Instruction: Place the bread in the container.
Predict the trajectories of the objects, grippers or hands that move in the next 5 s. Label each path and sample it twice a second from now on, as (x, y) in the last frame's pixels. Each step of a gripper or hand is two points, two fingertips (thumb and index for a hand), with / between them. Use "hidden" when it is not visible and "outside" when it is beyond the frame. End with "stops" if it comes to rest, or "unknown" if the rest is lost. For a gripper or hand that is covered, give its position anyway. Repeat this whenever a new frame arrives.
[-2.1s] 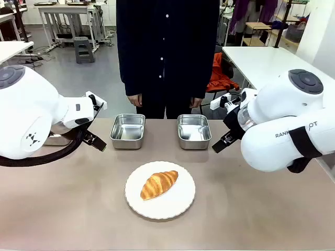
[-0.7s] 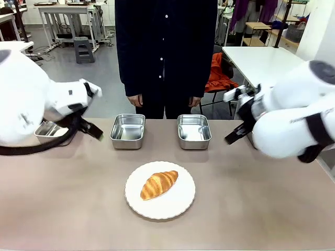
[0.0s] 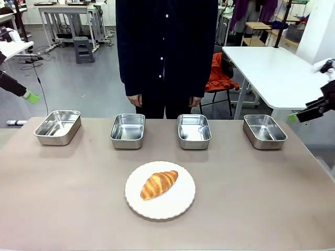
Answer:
right gripper: (289, 118)/(304, 112) (280, 116)/(294, 109) (307, 69)/(320, 64) (322, 72)/(332, 67) (327, 74)/(334, 70) (330, 75)/(334, 72) stops

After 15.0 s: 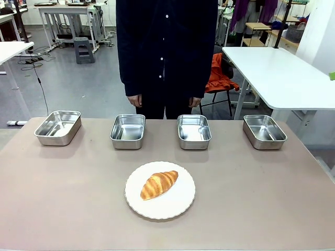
right gripper: (330, 76)/(334, 73) (330, 76)/(334, 73) (330, 76)/(334, 73) (330, 76)/(334, 73) (330, 76)/(334, 73) (330, 76)/(334, 73) (330, 76)/(334, 73) (330, 76)/(334, 73) (330, 76)/(334, 73) (301, 81)/(306, 75) (253, 89)/(258, 78)
hand on the left: (141, 105)/(140, 107) (140, 104)/(139, 107) (140, 104)/(139, 107) (140, 104)/(139, 107) (141, 105)/(140, 107) (142, 105)/(142, 107) (147, 103)/(145, 105) (153, 103)/(151, 105) (152, 104)/(150, 106) (146, 104)/(144, 107) (139, 106)/(138, 108)
hand on the right: (191, 105)/(189, 107) (190, 104)/(189, 107) (190, 104)/(189, 107) (190, 104)/(189, 107) (191, 104)/(190, 107) (227, 104)/(234, 109) (241, 109)/(254, 114) (242, 112)/(257, 115) (241, 112)/(256, 115) (241, 111)/(256, 115) (241, 108)/(256, 115)

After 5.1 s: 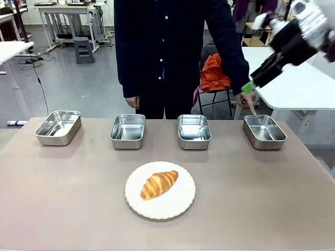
right gripper: (243, 90)/(249, 78) (235, 137)/(230, 116) (207, 144)/(198, 124) (180, 151)/(166, 132) (163, 158)/(147, 140) (162, 165)/(145, 147) (166, 184)/(150, 165) (166, 188)/(150, 168) (165, 191)/(150, 172) (164, 193)/(150, 174) (163, 194)/(149, 175)

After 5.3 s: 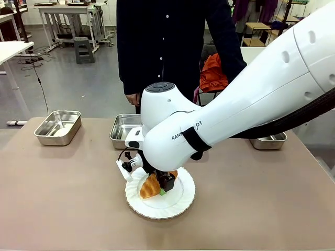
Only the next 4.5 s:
golden croissant: (159, 184) (158, 181) (172, 153) (227, 110) (266, 100) (266, 103) (275, 112) (269, 121) (265, 125) (260, 129)
right gripper: (162, 195)/(149, 175) (160, 190)/(152, 177) (172, 161)/(166, 147) (223, 118)/(228, 104) (256, 105)/(272, 95) (257, 108)/(273, 98) (266, 115)/(282, 109) (261, 124)/(276, 119) (258, 124)/(276, 121) (254, 123)/(275, 124)

